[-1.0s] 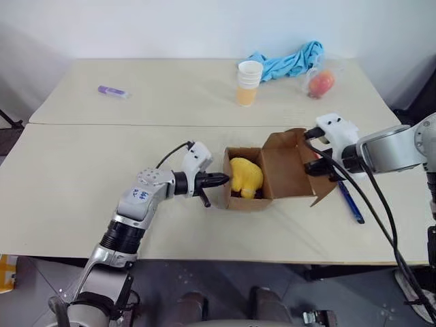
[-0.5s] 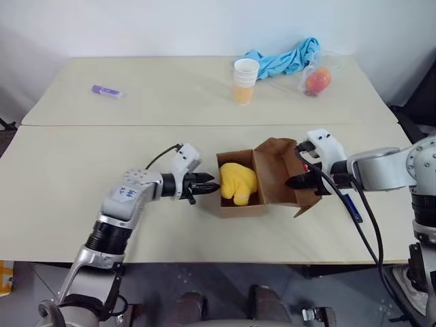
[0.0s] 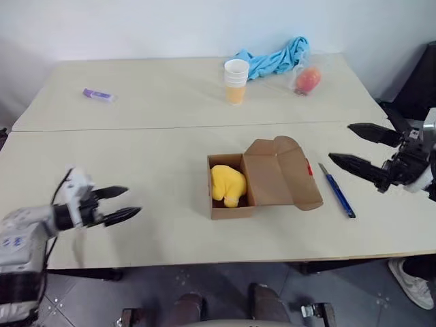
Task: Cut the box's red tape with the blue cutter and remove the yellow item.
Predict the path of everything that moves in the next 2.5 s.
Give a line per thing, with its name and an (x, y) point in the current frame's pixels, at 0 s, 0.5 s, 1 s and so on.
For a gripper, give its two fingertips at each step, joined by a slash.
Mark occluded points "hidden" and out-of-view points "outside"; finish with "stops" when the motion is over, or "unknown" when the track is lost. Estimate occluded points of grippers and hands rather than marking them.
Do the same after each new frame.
brown cardboard box: (260, 178) (263, 179) (264, 178) (269, 178) (275, 173) (259, 169)
yellow plush toy: (228, 185) (232, 185) (231, 184) (237, 184) (234, 170) (142, 154)
left gripper: (142, 208)/(129, 189) (189, 189)/(184, 164) (234, 191)/(237, 162) (233, 192)/(240, 174) (232, 172)/(229, 166) (141, 160)/(137, 155)
right gripper: (328, 155)/(347, 126) (336, 188)/(353, 151) (338, 206)/(355, 164) (333, 198)/(352, 156) (323, 198)/(342, 155) (274, 199)/(286, 158)

